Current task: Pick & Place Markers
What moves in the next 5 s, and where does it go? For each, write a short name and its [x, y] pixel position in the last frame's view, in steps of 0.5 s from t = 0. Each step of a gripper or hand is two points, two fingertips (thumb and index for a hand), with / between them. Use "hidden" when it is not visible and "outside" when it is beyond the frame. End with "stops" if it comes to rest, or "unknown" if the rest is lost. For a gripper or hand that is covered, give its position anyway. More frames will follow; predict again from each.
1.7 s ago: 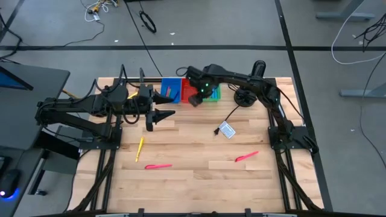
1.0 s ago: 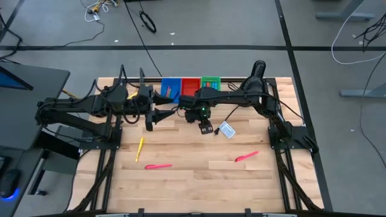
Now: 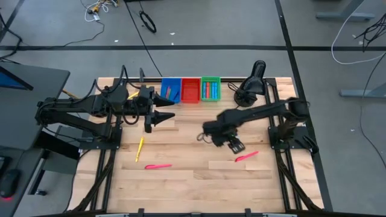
pink marker: [247, 156] [247, 156] [247, 156] [247, 156] [247, 156] [247, 156] hidden hidden [227, 147] [224, 141] [196, 132]
robot's right gripper: [231, 145]/[227, 137] [251, 153]/[246, 145] [255, 157]/[250, 150] [253, 159]/[249, 151] [253, 160]/[249, 153] [255, 160]/[251, 152] [254, 158]/[253, 155] [251, 159]/[250, 159] [231, 157]/[231, 157] [227, 148]/[228, 148] [220, 134]/[220, 134]

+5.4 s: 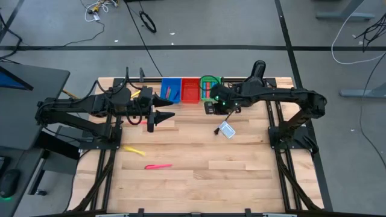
pink marker: [137, 122] [129, 115] stops
robot's right gripper: [214, 115]/[214, 115] [212, 122]/[212, 122] [218, 125]/[219, 123] [231, 134]/[231, 134] [226, 130]/[226, 130] [232, 115]/[232, 115] [239, 112]/[239, 112] stops

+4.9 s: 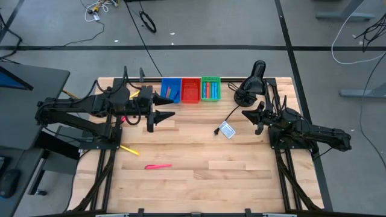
robot's left gripper: [174, 102]/[175, 113] [174, 103]/[175, 114] [172, 116]/[176, 124] [169, 137]/[177, 140] [155, 162]/[167, 162] [143, 172]/[155, 172] [137, 169]/[148, 170] [139, 163]/[150, 164] [143, 156]/[154, 156] [142, 161]/[153, 162] [147, 174]/[158, 173]

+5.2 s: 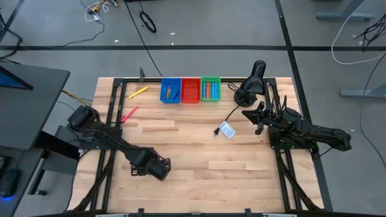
pink marker: hidden [157, 166] [159, 167] [159, 164] [160, 161] [161, 158] [160, 150] [152, 141] [147, 135] [158, 123] [175, 104]
robot's left gripper: [150, 172]/[161, 170] [153, 170]/[164, 168] [153, 171]/[164, 169] [156, 170]/[162, 170] [160, 169]/[161, 169] [161, 162]/[162, 162] [160, 156]/[161, 156] [151, 145]/[152, 145] [144, 140]/[145, 140] [156, 129]/[157, 129] [174, 107]/[175, 107]

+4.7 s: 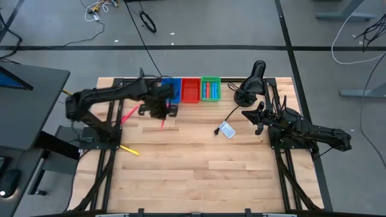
pink marker: [165, 116] [181, 96] [184, 88] [184, 89] [186, 89] stops
human hand: outside outside [158, 216]/[150, 214] [160, 216]/[155, 209] [164, 216]/[163, 204] [165, 214]/[166, 202] [167, 215]/[167, 204] [168, 215]/[166, 207] [169, 216]/[166, 210] outside outside
robot's left gripper: [164, 120]/[164, 120] [179, 98]/[180, 98] [185, 84]/[186, 84] [183, 86]/[184, 86] [186, 90]/[187, 90] [186, 91]/[187, 91] [185, 91]/[190, 91] [186, 90]/[192, 90] [183, 89]/[193, 90] [175, 89]/[184, 94] [173, 99]/[177, 109]

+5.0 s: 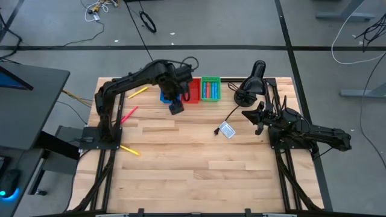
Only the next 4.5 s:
yellow marker: [128, 149] [128, 149] [128, 149] [128, 149] [128, 149] [128, 149] [129, 149] [130, 149] [139, 147] [150, 141]
robot's left gripper: [173, 99]/[177, 109] [160, 119]/[160, 130] [148, 132]/[145, 144] [136, 138]/[131, 149] [134, 143]/[130, 154] [137, 147]/[132, 157] [137, 145]/[134, 155] [136, 147]/[133, 154] [145, 150]/[145, 151] [158, 141]/[158, 143]

